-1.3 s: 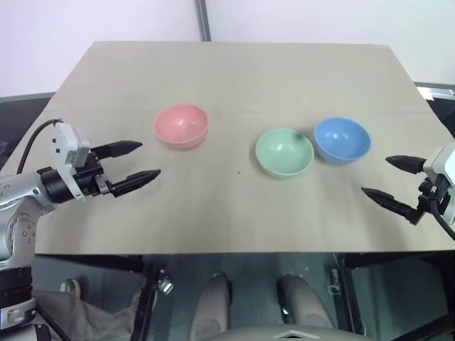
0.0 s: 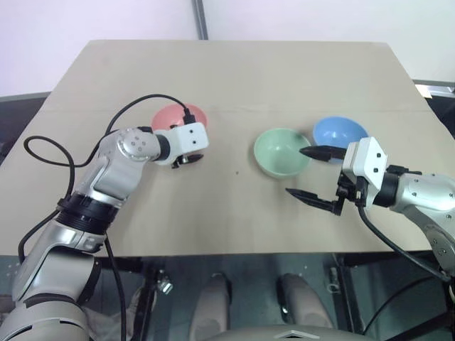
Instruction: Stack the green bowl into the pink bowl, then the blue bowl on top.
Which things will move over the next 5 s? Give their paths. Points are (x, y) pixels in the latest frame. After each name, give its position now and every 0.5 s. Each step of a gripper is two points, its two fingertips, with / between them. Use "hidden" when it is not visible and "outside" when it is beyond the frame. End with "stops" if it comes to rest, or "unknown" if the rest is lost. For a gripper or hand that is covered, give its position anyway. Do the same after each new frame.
pink bowl: (181, 126) (207, 150) (220, 168) stops
green bowl: (284, 153) (284, 153) (284, 153) (284, 153) (284, 153) (257, 159) (230, 165) (223, 163) (220, 164) stops
blue bowl: (341, 140) (341, 140) (341, 140) (341, 140) (341, 140) (341, 140) (341, 140) (341, 140) (340, 140) (338, 140) (305, 135)
left gripper: (191, 137)/(204, 156) (211, 169)/(216, 176) (234, 168)/(231, 194) (204, 147)/(210, 172) (182, 158)/(189, 197) (178, 161)/(186, 196) (174, 163)/(184, 196) (174, 162)/(185, 194) (179, 158)/(190, 191) (185, 153)/(196, 188) (180, 156)/(192, 189)
right gripper: (299, 150)/(285, 188) (303, 153)/(287, 190) (307, 148)/(290, 185) (289, 151)/(279, 183) (277, 165)/(274, 185) (250, 157)/(247, 180) (224, 149)/(221, 174) (239, 127)/(232, 151) (282, 127)/(272, 146) (325, 127)/(311, 140) (289, 132)/(279, 143)

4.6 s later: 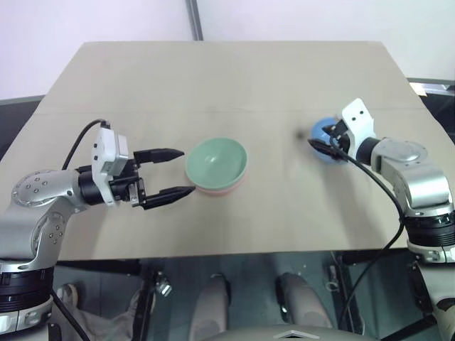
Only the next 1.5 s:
blue bowl: (338, 140) (297, 133) (255, 127) (222, 142)
left gripper: (185, 153)/(196, 188) (179, 156)/(191, 190) (173, 160)/(186, 192) (166, 163)/(181, 193)
right gripper: (321, 128)/(308, 141) (281, 133)/(272, 144) (241, 139)/(236, 147) (210, 146)/(205, 163)

